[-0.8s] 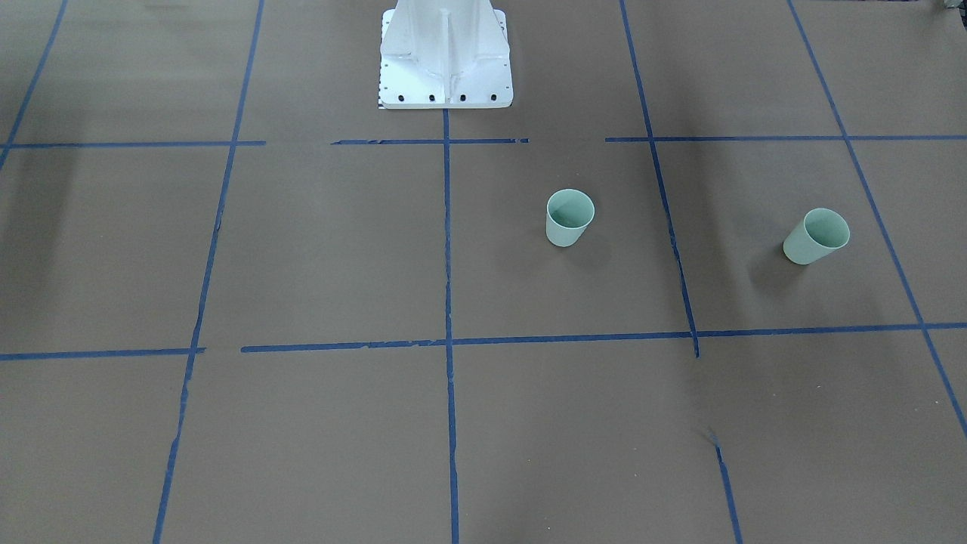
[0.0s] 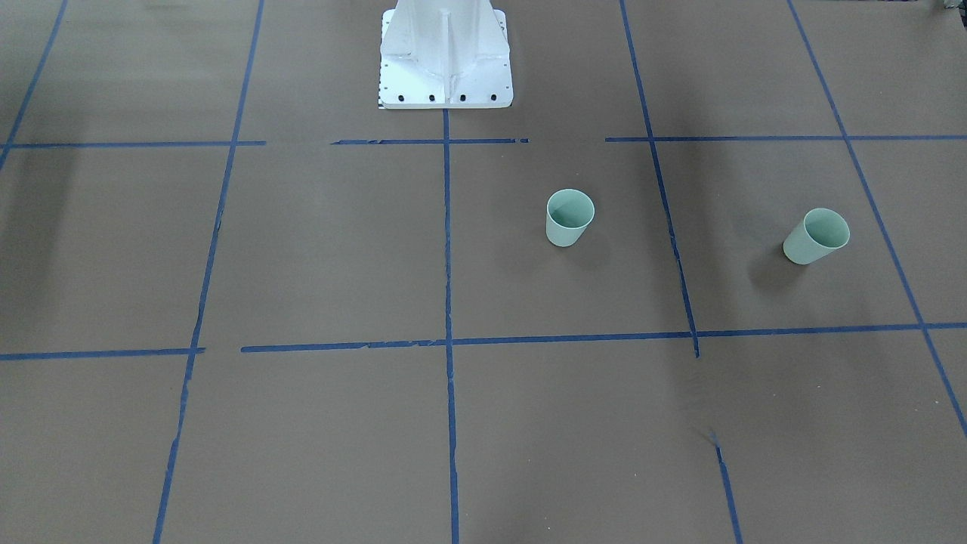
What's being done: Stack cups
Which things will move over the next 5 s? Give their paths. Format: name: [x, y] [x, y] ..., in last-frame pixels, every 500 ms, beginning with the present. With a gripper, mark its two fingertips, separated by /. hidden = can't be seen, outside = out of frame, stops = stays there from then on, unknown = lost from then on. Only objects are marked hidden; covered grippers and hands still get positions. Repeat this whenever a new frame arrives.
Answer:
mint green cup: [816, 237] [816, 237] [816, 237] [816, 237] [815, 238] [800, 237] [739, 230] [679, 223] [629, 214] [596, 200] [582, 195]
robot's left gripper: outside outside/[922, 206] [900, 222]/[850, 222] [879, 224]/[833, 223] [857, 225]/[832, 225] [840, 227]/[839, 227] [820, 212]/[819, 212] [759, 211]/[759, 211] [639, 200]/[638, 200] [615, 186]/[614, 186] [606, 176]/[605, 177]

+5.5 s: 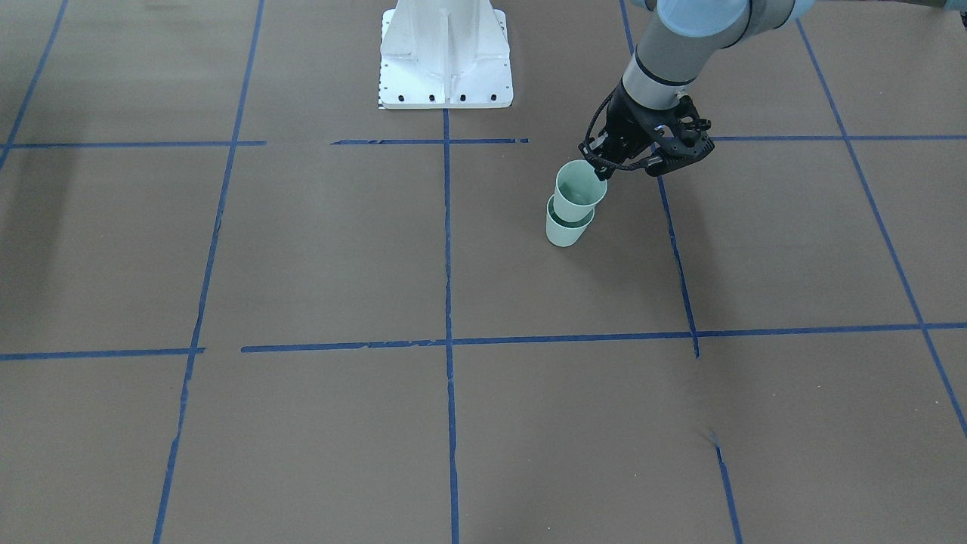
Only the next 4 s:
mint green cup: [577, 193] [573, 207] stops
robot's left gripper: [602, 176]/[601, 176] [613, 174]/[591, 183] [654, 175]/[604, 186] [824, 197]/[765, 196] outside/[959, 168] outside stops

